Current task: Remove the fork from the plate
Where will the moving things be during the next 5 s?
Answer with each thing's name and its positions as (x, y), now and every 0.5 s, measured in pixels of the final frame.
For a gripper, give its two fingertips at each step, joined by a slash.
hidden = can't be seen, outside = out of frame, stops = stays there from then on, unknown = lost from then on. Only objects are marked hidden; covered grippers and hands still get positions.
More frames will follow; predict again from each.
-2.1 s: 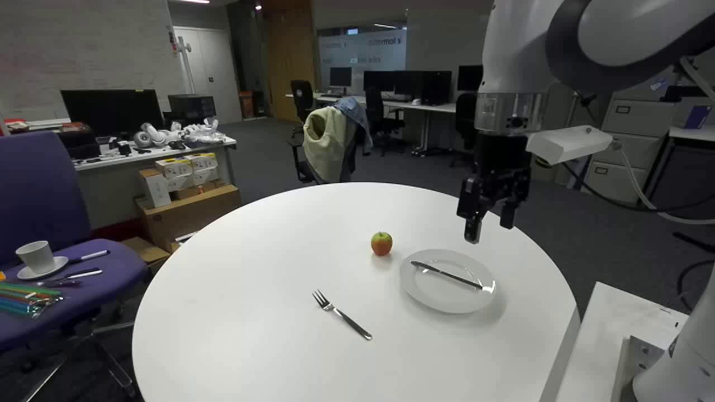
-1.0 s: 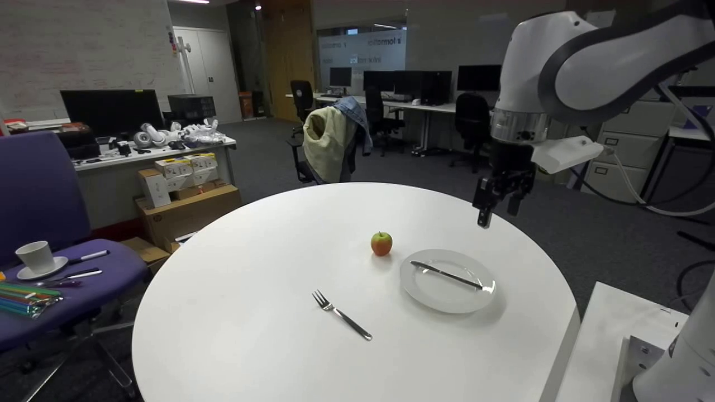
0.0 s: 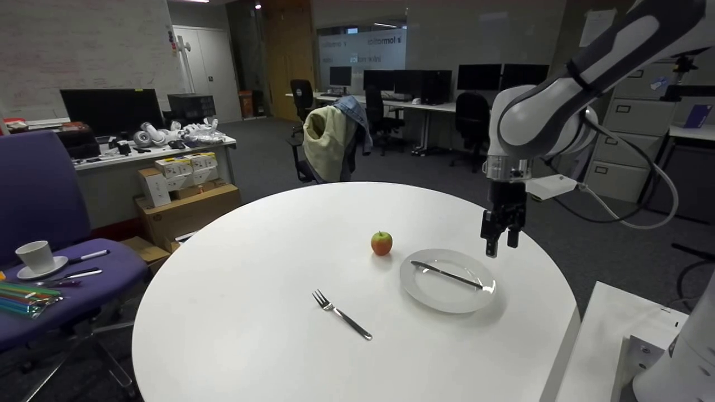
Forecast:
gripper: (511, 247)/(492, 257) (508, 245)/(488, 256) (490, 241)/(469, 254) (468, 249)/(448, 261) (461, 261)/(441, 272) (465, 269)/(447, 282) (464, 269)/(449, 281) (460, 273)/(455, 278) (460, 274)/(458, 276) (466, 268)/(453, 278) (464, 264)/(448, 277)

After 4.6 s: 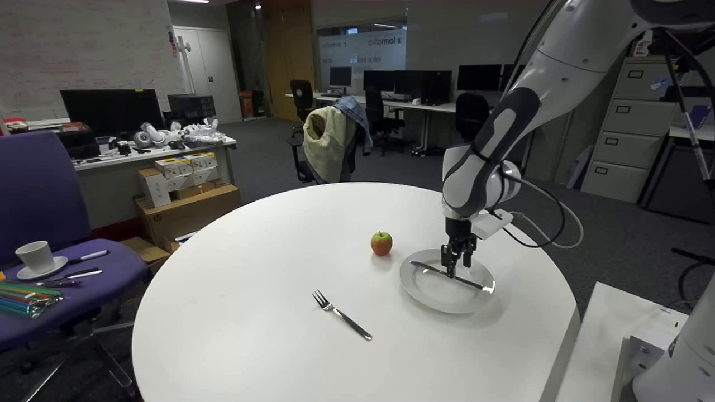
silver table knife: (447, 275) (447, 275) (447, 274) (448, 273) (445, 271) (421, 260) (385, 260) (378, 272) (372, 284) (364, 289) (356, 295)
gripper: (466, 266)/(452, 278) (463, 264)/(447, 278) (461, 271)/(446, 283) (452, 273)/(447, 278) (450, 274)/(448, 276) (425, 260)/(423, 261) (382, 262)/(380, 263) (382, 275)/(380, 277) (374, 287)/(372, 288) (363, 291)/(360, 293) (360, 298)/(357, 299)

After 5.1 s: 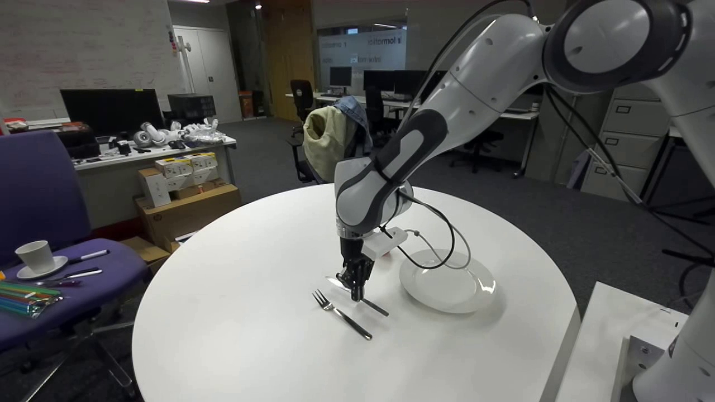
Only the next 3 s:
gripper: (360, 298)/(357, 300) (359, 301)/(357, 303) (359, 302)/(357, 303) (364, 296)/(351, 306) (363, 269)/(340, 283) (393, 235)/(367, 247) (449, 227)/(427, 243)

